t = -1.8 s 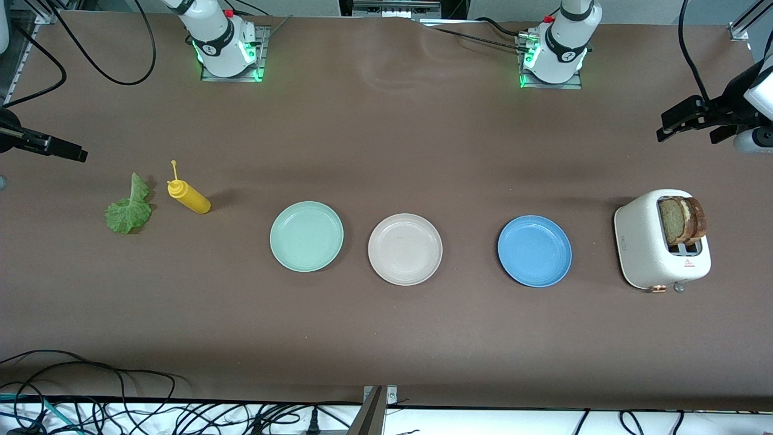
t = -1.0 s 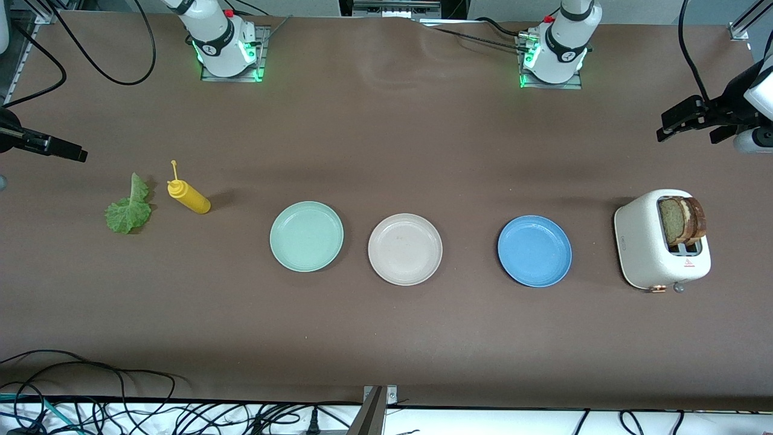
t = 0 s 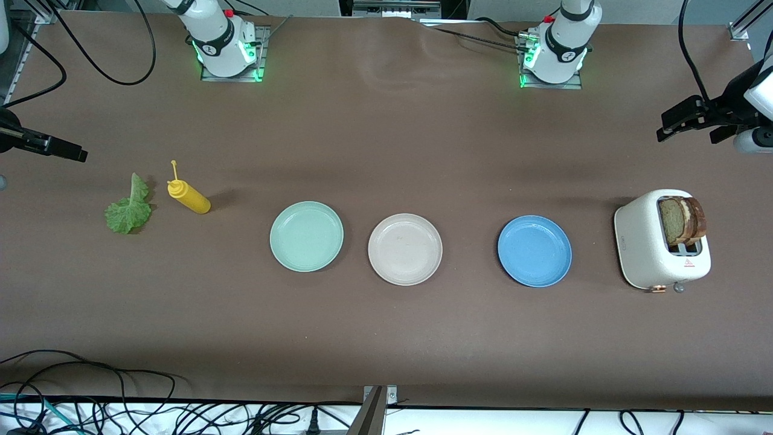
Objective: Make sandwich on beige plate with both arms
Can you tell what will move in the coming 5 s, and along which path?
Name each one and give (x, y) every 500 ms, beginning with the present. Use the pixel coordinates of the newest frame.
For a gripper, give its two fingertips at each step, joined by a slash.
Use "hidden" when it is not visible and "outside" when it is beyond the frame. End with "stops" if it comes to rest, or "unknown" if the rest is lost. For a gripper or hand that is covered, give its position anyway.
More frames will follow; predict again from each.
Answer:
robot's left gripper: (660, 136)/(710, 138) (660, 136)/(710, 138) (660, 136)/(710, 138) (661, 136)/(710, 138) (661, 136)/(711, 138) (662, 136)/(711, 138) (682, 142)/(730, 140) (681, 169)/(723, 164) (677, 195)/(716, 188) (664, 221)/(701, 215) (659, 224)/(696, 218)

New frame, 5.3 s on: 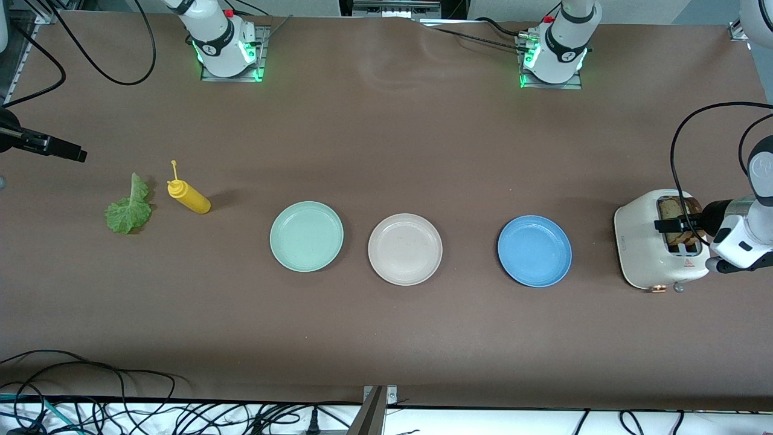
bread slice: (670, 224) (670, 224) (669, 223) (673, 218) (682, 207) (680, 197) (630, 207) (509, 226) (430, 234) (412, 237) (406, 239)
robot's left gripper: (657, 224)/(695, 218) (658, 224)/(686, 219) (668, 221)/(680, 220) (676, 217)/(681, 216) (702, 193)/(706, 192) (701, 187)/(705, 187) (643, 197)/(646, 197) (512, 218)/(515, 218) (434, 227)/(436, 227) (409, 229)/(412, 229) (409, 231)/(411, 231)

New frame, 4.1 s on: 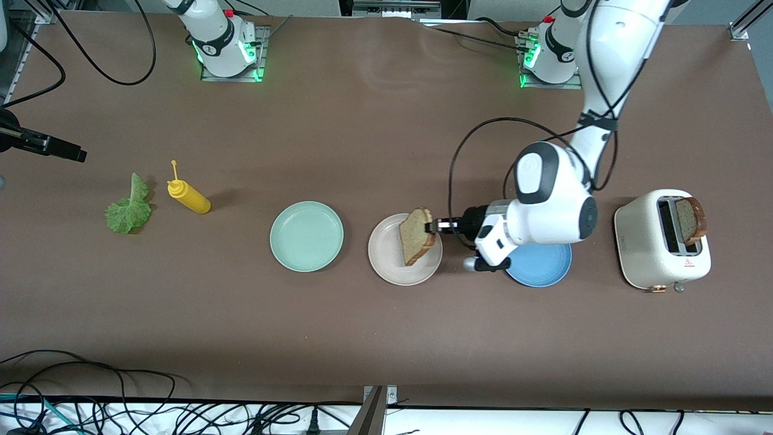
bread slice: (417, 236) (411, 237) (405, 239) (400, 242) (403, 249) (408, 253) (408, 254) (411, 254) stops
robot's left gripper: (424, 227)/(426, 227) (409, 229)/(411, 229) (408, 231)/(410, 231) (407, 233)/(409, 233) (413, 241)/(415, 241) (425, 248)/(427, 248) (429, 249)/(432, 249) (422, 248)/(438, 249) (426, 252)/(451, 257) (540, 238)/(578, 251) (631, 159)/(680, 169)
robot's right gripper: (38, 146)/(82, 157) (38, 146)/(82, 157) (38, 146)/(82, 157) (38, 146)/(82, 157) (34, 145)/(78, 157) (50, 155)/(92, 166) (64, 173)/(105, 184) (79, 184)/(116, 195) (98, 178)/(130, 188) (110, 180)/(140, 190) (115, 179)/(144, 187)

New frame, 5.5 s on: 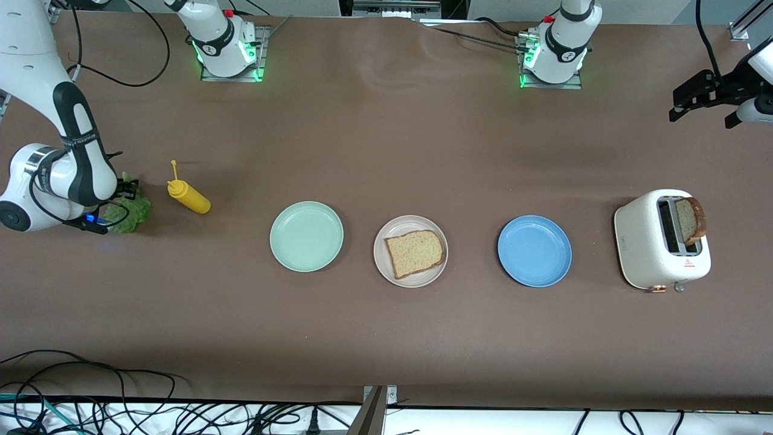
green lettuce leaf: (126, 208) (122, 210) (101, 215) (99, 223) (182, 237) (306, 252) (389, 258) (410, 258) (415, 256) stops
robot's right gripper: (127, 180)/(135, 182) (131, 182)/(132, 183) (108, 183)/(109, 183) (98, 184)/(100, 184) (176, 200)/(178, 200) (309, 225)/(310, 224) (372, 237)/(373, 236) (383, 253)/(383, 252) (385, 255)/(385, 253) (386, 252)/(387, 251) (381, 261)/(391, 243)

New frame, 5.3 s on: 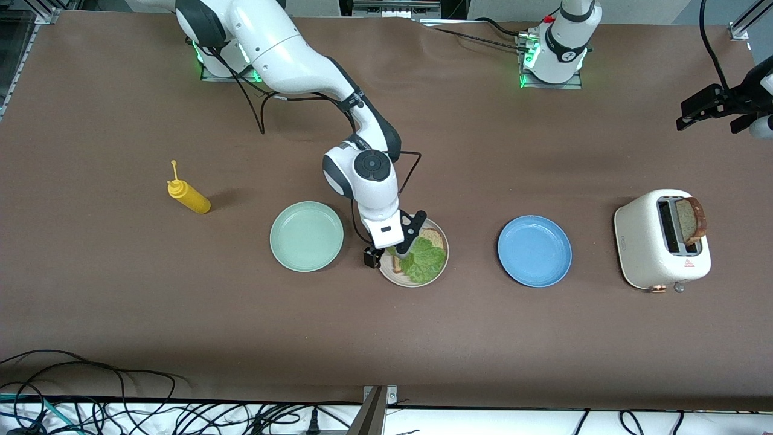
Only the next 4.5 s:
robot's right gripper: (377, 265)/(393, 239) (358, 256)/(377, 229) (261, 234)/(294, 208) (124, 211)/(172, 195) (74, 203)/(126, 194) (70, 205)/(115, 198) (86, 219)/(119, 206) (121, 209)/(140, 184) (140, 200)/(153, 170) (171, 205)/(183, 176)

